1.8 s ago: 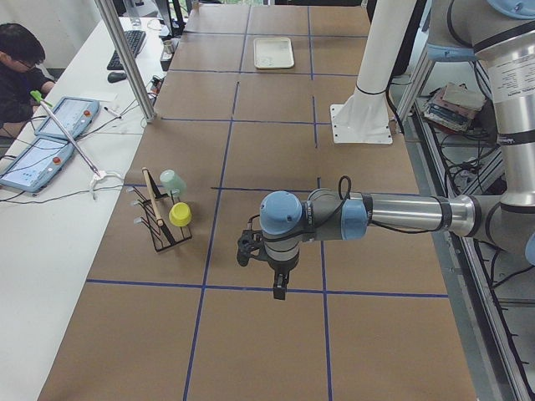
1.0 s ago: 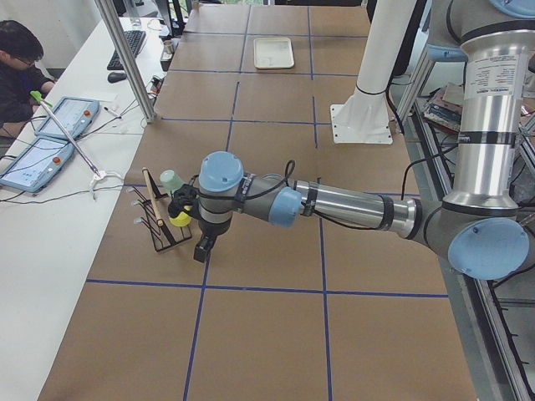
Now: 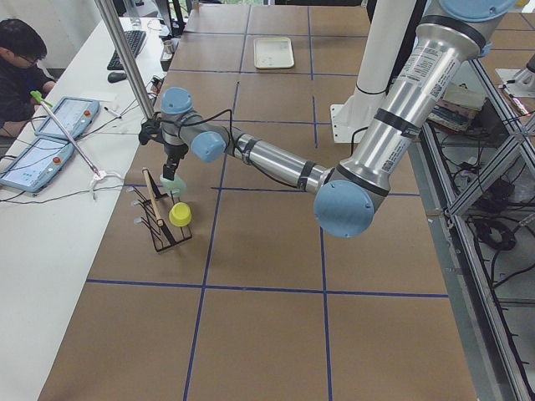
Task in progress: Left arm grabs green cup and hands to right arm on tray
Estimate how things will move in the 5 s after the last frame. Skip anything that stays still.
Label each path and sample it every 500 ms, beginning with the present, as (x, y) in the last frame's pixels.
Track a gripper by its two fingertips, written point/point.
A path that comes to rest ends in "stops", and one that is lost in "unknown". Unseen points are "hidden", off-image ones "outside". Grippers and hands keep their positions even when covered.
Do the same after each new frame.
pale green cup: (173, 182) (173, 182) (173, 182) (173, 182) (173, 182) (173, 182) (173, 183) (173, 184) (172, 172) (171, 156) (171, 145)
left gripper: (168, 180)/(171, 171) (166, 182)/(170, 174) (164, 185)/(168, 176) (167, 187)/(170, 178) (167, 188)/(171, 179) (166, 188)/(169, 179) (165, 188)/(169, 179) (165, 187)/(169, 179) (164, 176)/(168, 167) (163, 161)/(168, 152) (170, 147)/(174, 138)

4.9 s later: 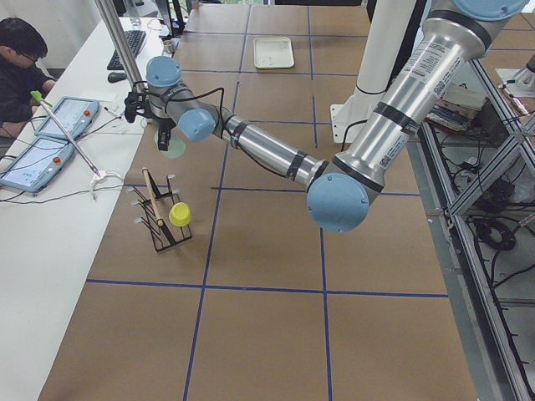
pale green cup: (171, 145) hidden hidden hidden hidden hidden hidden (289, 55) (292, 54) stops
left gripper: (163, 150)/(167, 141) (186, 139)/(191, 131) (210, 128)/(214, 121) (235, 111)/(239, 106) (263, 90)/(266, 86) (272, 77)/(277, 77) (277, 67)/(284, 70) (283, 57)/(290, 63) (285, 56)/(293, 62) stops
right gripper: outside outside (267, 11)/(268, 7) (270, 17)/(271, 14) (275, 30)/(277, 27) (282, 39)/(283, 34) (289, 46)/(289, 40) (295, 53)/(294, 46) (295, 50)/(294, 44) (293, 48)/(293, 43) (290, 46)/(293, 44)

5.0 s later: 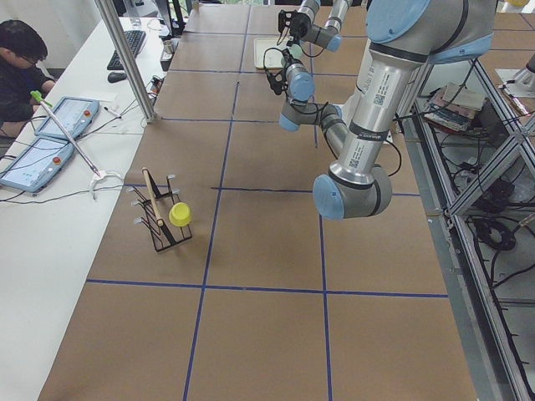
pale green cup: (294, 53) (293, 52) (292, 51) (285, 53) (271, 58) (260, 57) (256, 40) (261, 29) (266, 19) (268, 16) (268, 20)
left gripper: (288, 54)/(296, 61) (285, 54)/(293, 62) (282, 54)/(291, 62) (270, 73)/(278, 78) (251, 110)/(255, 108) (232, 148)/(235, 141) (217, 185)/(220, 177) (234, 230)/(237, 221) (256, 276)/(259, 266) (266, 293)/(269, 283) (268, 294)/(271, 284)
right gripper: (290, 46)/(293, 44) (290, 46)/(292, 45) (289, 47)/(292, 45) (283, 49)/(285, 47) (269, 55)/(271, 52) (259, 55)/(261, 52) (258, 42)/(259, 39) (263, 32)/(264, 28) (269, 21)/(270, 18) (270, 18)/(271, 15) (269, 23)/(271, 20)

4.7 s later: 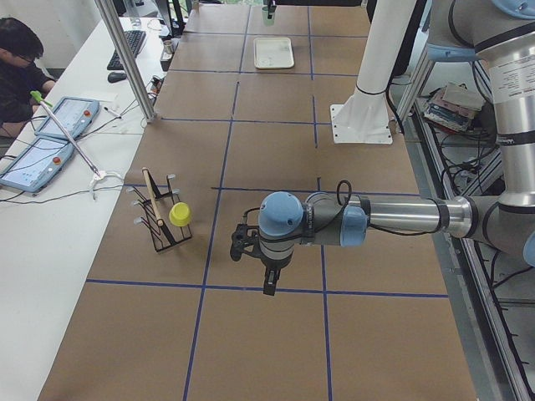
pale green cup: (268, 16) (268, 24) (268, 32) (271, 44) stops
left gripper: (268, 294)/(271, 284) (268, 294)/(271, 284) (268, 295)/(271, 285) (268, 294)/(270, 284) (267, 295)/(270, 285) (267, 296)/(270, 286) (269, 298)/(271, 288) (276, 304)/(278, 294) (281, 309)/(283, 298) stops
right gripper: (269, 18)/(271, 15) (269, 27)/(271, 24) (269, 35)/(271, 32) (271, 40)/(273, 37) (271, 38)/(273, 34) (271, 32)/(272, 28) (271, 27)/(272, 23) outside outside outside outside

